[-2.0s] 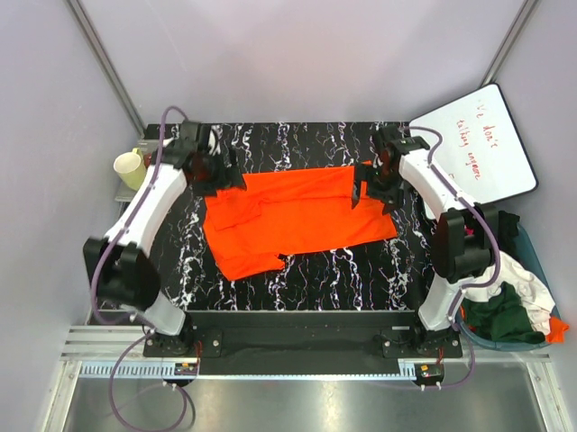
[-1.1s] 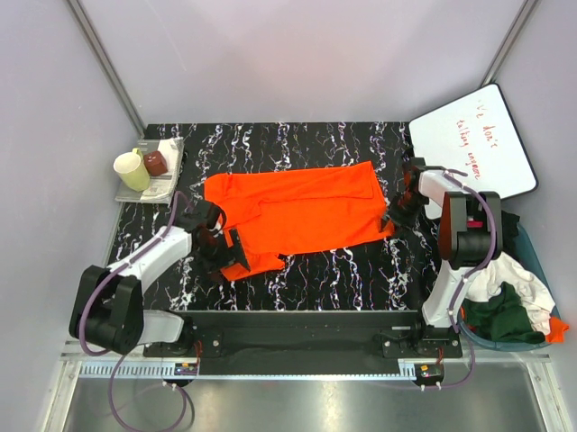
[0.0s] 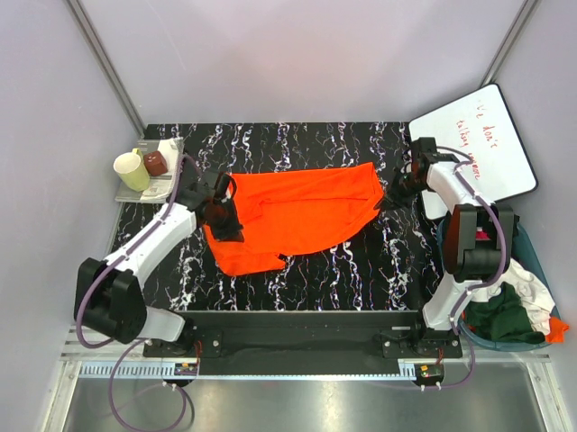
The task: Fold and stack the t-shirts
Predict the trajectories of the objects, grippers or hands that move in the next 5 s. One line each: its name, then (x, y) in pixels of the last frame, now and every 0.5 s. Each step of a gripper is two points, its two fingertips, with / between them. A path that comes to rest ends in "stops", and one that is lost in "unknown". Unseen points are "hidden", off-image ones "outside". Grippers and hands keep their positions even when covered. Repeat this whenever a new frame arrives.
orange t-shirt: (287, 213) (286, 212) (286, 212) (285, 209) (288, 203) stops
robot's left gripper: (243, 240)/(243, 239) (260, 248)/(283, 252) (265, 260)/(281, 267) (259, 250)/(259, 250) (251, 202)/(266, 212) (226, 219)/(256, 227) (264, 250)/(286, 244) (265, 247)/(286, 242) (259, 247)/(279, 243) (259, 239)/(259, 239) (248, 226)/(248, 226)
robot's right gripper: (376, 208)/(376, 208) (374, 206)/(374, 206) (373, 204)/(373, 204) (371, 203)/(371, 203) (370, 204)/(370, 204) (369, 205)/(369, 205) (366, 208)/(366, 208) (365, 207)/(365, 207) (364, 209)/(364, 209) stops

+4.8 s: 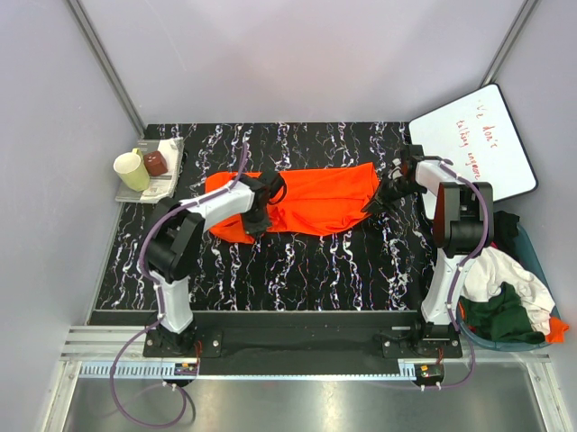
robot's left gripper: (255, 236)/(255, 236) (234, 219)/(234, 219) (224, 182)/(224, 182) (218, 185)/(245, 177) (213, 191)/(239, 183) (209, 191)/(231, 184) (216, 200)/(216, 200) (212, 199)/(212, 199) (212, 199)/(212, 199) (209, 198)/(209, 198) (206, 199)/(206, 199)
robot's right gripper: (363, 213)/(363, 213) (363, 213)/(363, 213) (363, 203)/(363, 203) (361, 193)/(361, 193) (361, 178)/(362, 179) (361, 175)/(377, 186) (363, 177)/(376, 186) (359, 180)/(366, 186) (356, 184)/(356, 184) (368, 175)/(368, 175) (373, 182)/(373, 182)

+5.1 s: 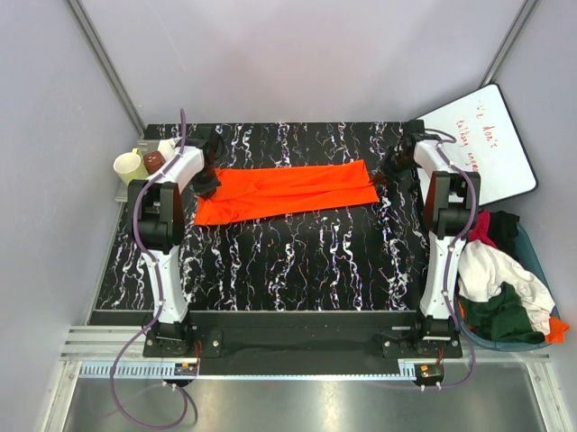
orange t-shirt: (283, 192) (282, 192) (282, 192) (282, 192) (285, 196) (293, 213) (295, 221) (297, 223) (296, 225) (293, 226) (291, 222)
robot's left gripper: (206, 199)/(206, 199) (194, 200)/(216, 194) (199, 179)/(218, 173) (239, 207)/(239, 207) (244, 210)/(244, 210) (250, 186)/(250, 186) (248, 195)/(248, 195) (295, 218)/(295, 218) (296, 254)/(296, 254) (279, 262)/(279, 262) (248, 227)/(248, 227)
robot's right gripper: (371, 182)/(372, 182) (360, 154)/(377, 170) (328, 146)/(344, 149) (336, 180)/(336, 180) (343, 189)/(343, 189) (326, 252)/(326, 252) (304, 195)/(304, 195) (296, 188)/(296, 188) (292, 186)/(292, 186) (307, 189)/(307, 189) (329, 191)/(329, 191)

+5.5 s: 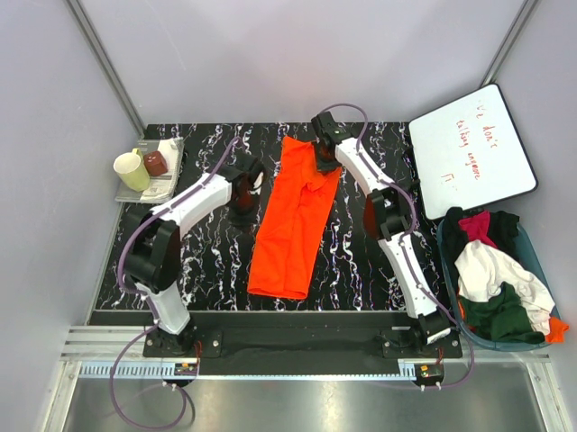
orange t-shirt: (294, 219) (292, 213) (292, 210) (292, 209) (292, 209) (292, 208) (293, 197) (295, 180) (297, 176) stops
robot's left gripper: (250, 233)/(250, 233) (252, 226)/(252, 226) (234, 236)/(262, 236) (242, 283)/(267, 275) (249, 287)/(270, 277) (259, 284)/(259, 284) (262, 249)/(262, 249) (268, 212)/(268, 212) (270, 188)/(275, 186) (253, 198)/(276, 189) (249, 226)/(272, 216)
robot's right gripper: (324, 173)/(324, 173) (312, 164)/(312, 164) (313, 161)/(335, 162) (326, 256)/(349, 268) (311, 267)/(329, 284) (309, 281)/(309, 281) (301, 263)/(301, 263) (310, 208)/(310, 208) (313, 192)/(313, 192) (307, 167)/(324, 180) (321, 187)/(321, 187)

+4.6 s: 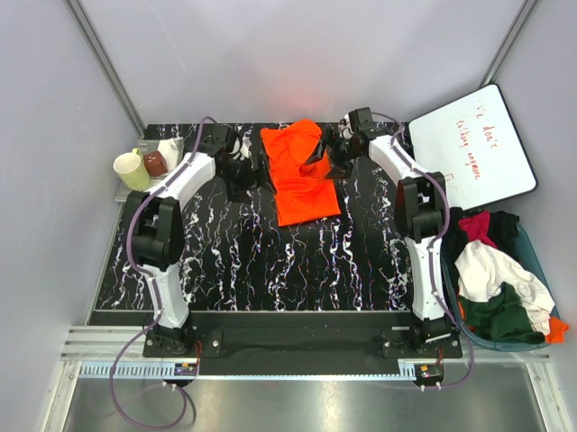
orange t-shirt: (300, 174) (300, 174) (300, 174) (302, 173) (302, 173) (308, 181) (311, 194) (304, 202) (296, 193) (298, 186) (299, 183)
robot's left gripper: (252, 202)/(276, 192) (249, 226)/(272, 216) (248, 226)/(271, 216) (254, 220)/(277, 210) (273, 220)/(293, 209) (289, 216)/(289, 216) (283, 234)/(283, 234) (282, 257)/(282, 257) (278, 202)/(278, 202) (277, 184)/(279, 183) (254, 191)/(275, 177)
robot's right gripper: (307, 163)/(325, 176) (320, 194)/(320, 194) (304, 185)/(304, 185) (306, 185)/(306, 185) (336, 177)/(347, 184) (338, 209)/(339, 210) (337, 242)/(337, 242) (337, 241)/(337, 241) (322, 185)/(322, 185) (315, 170)/(315, 170) (304, 151)/(320, 161)

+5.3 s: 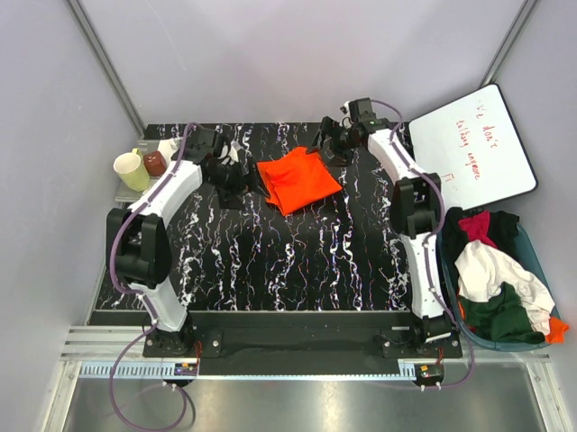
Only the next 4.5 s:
robot's left gripper: (246, 207)/(269, 196) (271, 176)/(271, 176) (277, 164)/(277, 164) (264, 160)/(264, 160) (299, 156)/(299, 156) (278, 170)/(278, 170) (271, 165)/(271, 165) (286, 198)/(286, 198) (286, 209)/(286, 209) (287, 207)/(287, 207)
robot's right gripper: (307, 152)/(327, 164) (307, 145)/(326, 157) (317, 164)/(336, 177) (323, 160)/(326, 161) (313, 157)/(313, 157) (316, 171)/(316, 171) (320, 172)/(320, 172) (319, 162)/(319, 162) (304, 162)/(308, 165) (321, 149)/(333, 156)

